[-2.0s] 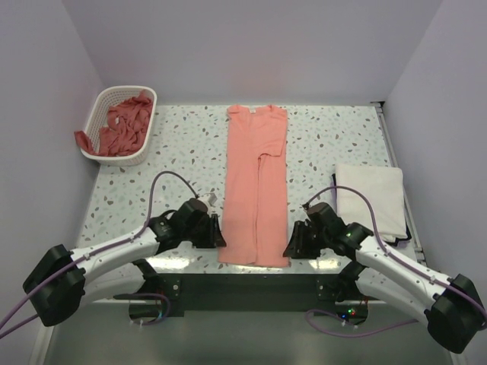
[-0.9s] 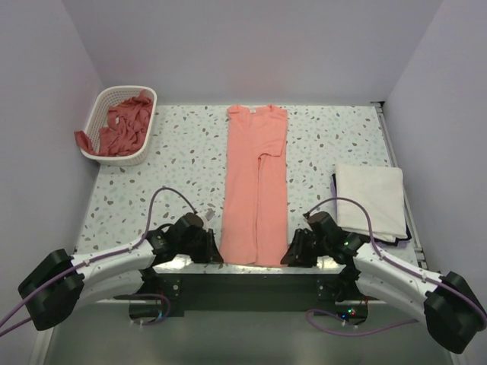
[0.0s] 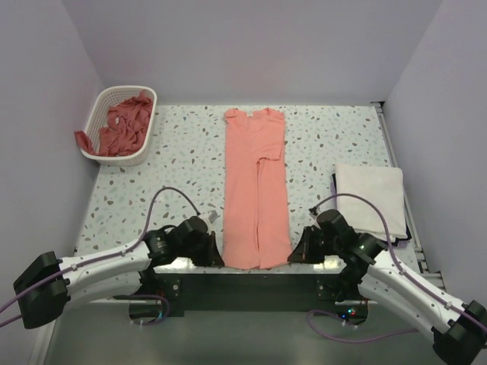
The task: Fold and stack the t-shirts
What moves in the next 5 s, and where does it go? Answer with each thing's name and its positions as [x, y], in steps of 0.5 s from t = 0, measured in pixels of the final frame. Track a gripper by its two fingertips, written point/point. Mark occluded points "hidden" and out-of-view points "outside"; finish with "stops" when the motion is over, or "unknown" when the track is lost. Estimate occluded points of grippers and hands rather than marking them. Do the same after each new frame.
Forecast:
salmon pink t-shirt: [256, 190] [255, 174] [256, 162] [256, 159] [256, 156] stops
robot's left gripper: [223, 264]/[223, 264] [236, 214]/[236, 214] [238, 175]/[238, 175] [234, 162]/[234, 162] [233, 158]/[233, 158] [225, 148]/[229, 147] [240, 157]/[240, 157] [229, 154]/[229, 154] [230, 155]/[230, 155] [237, 152]/[237, 152] [238, 204]/[238, 204]
robot's right gripper: [289, 260]/[289, 260] [274, 213]/[274, 213] [274, 173]/[274, 173] [280, 164]/[280, 164] [282, 162]/[282, 162] [283, 146]/[290, 151] [264, 160]/[265, 160] [274, 153]/[276, 154] [278, 152]/[279, 154] [284, 154]/[286, 156] [281, 196]/[284, 198]

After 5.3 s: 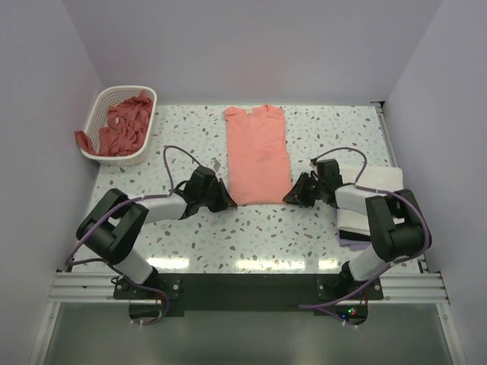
salmon pink t-shirt: [258, 156] [258, 156] [258, 156] [258, 156] [257, 168] [257, 192] [259, 198] [259, 189] [259, 182] [255, 173] [253, 166]
robot's left gripper: [236, 205]/[236, 205] [229, 204]/[234, 202] [229, 204]/[234, 202] [232, 202]/[233, 201] [229, 211]/[229, 211] [227, 241]/[227, 241] [224, 242]/[224, 242] [230, 211]/[230, 211] [227, 171]/[227, 171] [224, 144]/[224, 144] [200, 138]/[206, 133]
robot's right gripper: [284, 199]/[287, 200] [291, 198]/[298, 201] [290, 199]/[296, 202] [289, 198]/[292, 199] [291, 209]/[291, 209] [296, 232]/[296, 232] [302, 241]/[302, 241] [301, 209]/[301, 209] [292, 166]/[292, 166] [277, 140]/[278, 141] [281, 128]/[290, 135]

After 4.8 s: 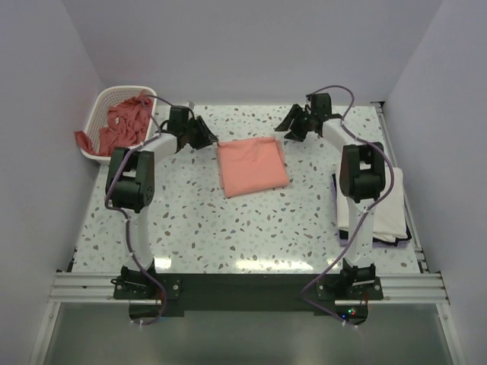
salmon pink t-shirt: [253, 166] [253, 166] [254, 168] [259, 200] [257, 216] stops
robot's left gripper: [212, 142]/[217, 139] [219, 132]/[220, 131] [234, 165]/[234, 165] [235, 207]/[235, 207] [233, 202]/[233, 202] [223, 192]/[223, 192] [225, 187]/[226, 186] [259, 200]/[261, 201] [272, 228]/[275, 228] stops
robot's right gripper: [277, 130]/[285, 136] [267, 138]/[275, 142] [268, 168]/[275, 172] [275, 209]/[282, 212] [278, 200]/[286, 202] [268, 184]/[274, 186] [273, 180]/[278, 183] [283, 175]/[298, 180] [279, 199]/[295, 202] [277, 199]/[286, 200] [277, 197]/[277, 197]

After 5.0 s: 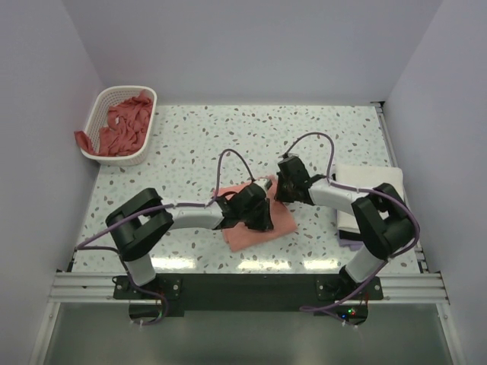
salmon pink t-shirt: [256, 214] [262, 206] [276, 164] [288, 154] [299, 145] [314, 141] [333, 148] [348, 155] [362, 159] [370, 158] [373, 158]
robot's left gripper: [270, 226]/[272, 226] [255, 201]/[258, 201] [248, 201]/[250, 201] [246, 201]/[249, 201] [246, 202]/[249, 202] stops
robot's right gripper: [278, 198]/[278, 198] [284, 190]/[284, 190] [303, 155]/[303, 155] [346, 168]/[346, 168] [331, 156]/[331, 156] [340, 150]/[340, 150] [362, 142]/[362, 142] [379, 146]/[379, 146] [388, 147]/[388, 147] [397, 141]/[397, 142] [402, 139]/[402, 139]

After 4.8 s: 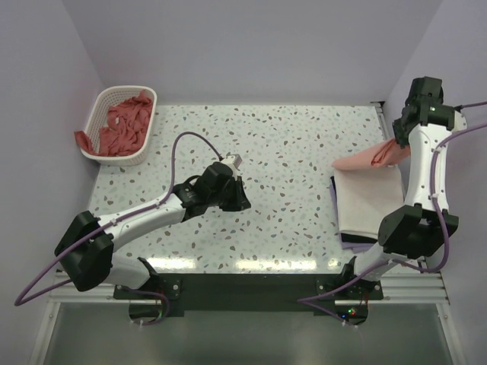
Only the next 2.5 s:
salmon pink t-shirt: [373, 157] [373, 161] [369, 173] [371, 195] stops
robot's left gripper: [247, 205]/[250, 205] [248, 205]/[250, 205] [251, 207]/[253, 207] [255, 215]/[257, 215] [252, 208]/[255, 209] [235, 199]/[239, 199]
robot's right gripper: [401, 139]/[401, 139] [403, 144]/[403, 144] [403, 163]/[403, 163] [386, 185]/[397, 214] [355, 173]/[368, 198] [271, 187]/[294, 194]

